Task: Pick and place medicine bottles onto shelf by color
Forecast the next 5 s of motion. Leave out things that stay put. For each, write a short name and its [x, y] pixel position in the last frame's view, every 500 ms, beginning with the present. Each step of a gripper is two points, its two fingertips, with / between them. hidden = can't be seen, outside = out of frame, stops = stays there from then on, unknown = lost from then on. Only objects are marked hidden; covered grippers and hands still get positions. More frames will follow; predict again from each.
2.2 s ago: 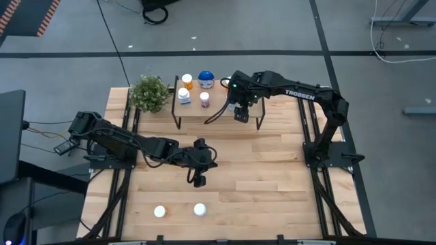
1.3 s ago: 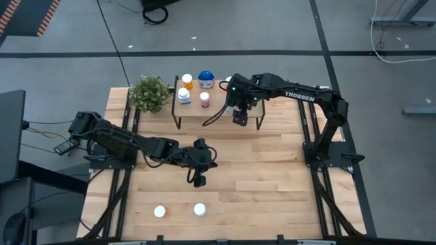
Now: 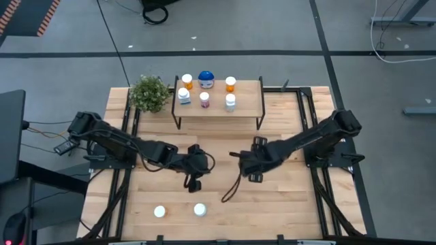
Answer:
white medicine bottle: [200, 209] [200, 209] hidden hidden hidden hidden hidden hidden hidden [230, 150] [230, 150]
robot's left gripper: [210, 170]/[210, 171] [204, 189]/[203, 199] [202, 199]/[200, 218] [201, 201]/[198, 219] [202, 200]/[200, 217] [201, 203]/[199, 217] [214, 180]/[214, 190] [230, 144]/[231, 152] [229, 143]/[231, 155] [212, 145]/[213, 157] [189, 175]/[191, 186]
robot's right gripper: [250, 165]/[252, 154] [250, 163]/[254, 153] [252, 168]/[256, 158] [253, 170]/[256, 160] [253, 172]/[257, 161] [253, 172]/[257, 162] [254, 174]/[257, 163] [257, 178]/[260, 166] [256, 176]/[259, 165] [251, 168]/[255, 158] [253, 171]/[256, 160]

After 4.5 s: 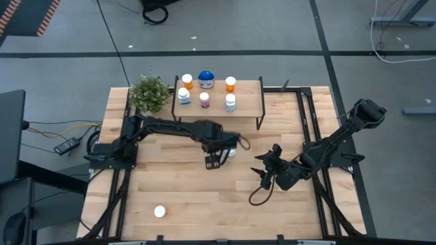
robot's left gripper: [212, 145]/[213, 157] [189, 175]/[191, 186] [160, 198]/[168, 211] [155, 203]/[164, 219] [156, 205]/[165, 220] [156, 209]/[164, 221] [160, 207]/[167, 218] [166, 204]/[171, 212] [173, 196]/[177, 205] [181, 185]/[185, 194] [184, 185]/[189, 195]

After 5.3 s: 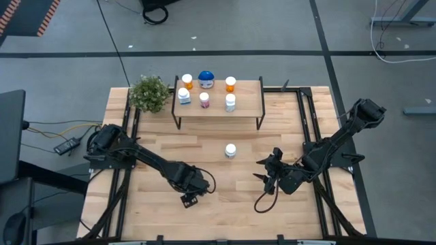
orange pill bottle with white cap: hidden [184, 190] [183, 189] hidden hidden hidden hidden hidden hidden [212, 174] [216, 164]
robot's left gripper: [182, 184]/[188, 197] [184, 182]/[190, 196] [183, 177]/[188, 190] [182, 183]/[185, 189] [182, 188]/[182, 190] [179, 190]/[179, 190] [181, 190]/[181, 190] [183, 188]/[183, 189] [187, 191]/[187, 191] [202, 182]/[202, 182] [215, 162]/[215, 162]

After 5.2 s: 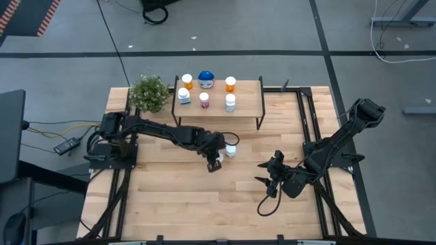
white medicine bottle: [230, 150] [230, 150] [230, 150] [230, 150] [230, 150] [230, 150] [230, 150] [231, 148] [236, 136] [250, 101] [254, 83]
robot's left gripper: [218, 156]/[218, 156] [218, 156]/[219, 160] [213, 151]/[214, 158] [210, 142]/[211, 148] [209, 136]/[211, 142] [208, 139]/[210, 145] [208, 143]/[209, 148] stops
robot's right gripper: [255, 177]/[258, 166] [255, 176]/[258, 165] [247, 167]/[249, 156] [236, 152]/[239, 142] [234, 152]/[235, 141] [232, 156]/[234, 143] [229, 155]/[231, 142] [231, 153]/[233, 144] [235, 140]/[238, 132] [249, 103]/[255, 96] [250, 84]/[256, 78]

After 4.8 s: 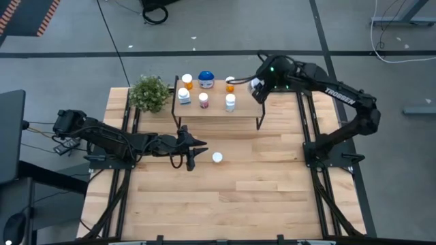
robot's left gripper: [207, 144]/[208, 148] [207, 144]/[208, 148] [207, 144]/[208, 148] [207, 144]/[208, 148] [207, 144]/[208, 149] [207, 144]/[208, 148] [207, 144]/[208, 148] [206, 151]/[207, 155] [204, 157]/[204, 162] stops
robot's right gripper: [254, 88]/[261, 81] [248, 84]/[253, 78] [250, 82]/[255, 76] [249, 83]/[256, 76] [249, 83]/[256, 76] [251, 94]/[258, 87] [242, 133]/[246, 122] [230, 166]/[232, 154] [222, 162]/[224, 151] [219, 162]/[222, 148] [217, 163]/[220, 149]

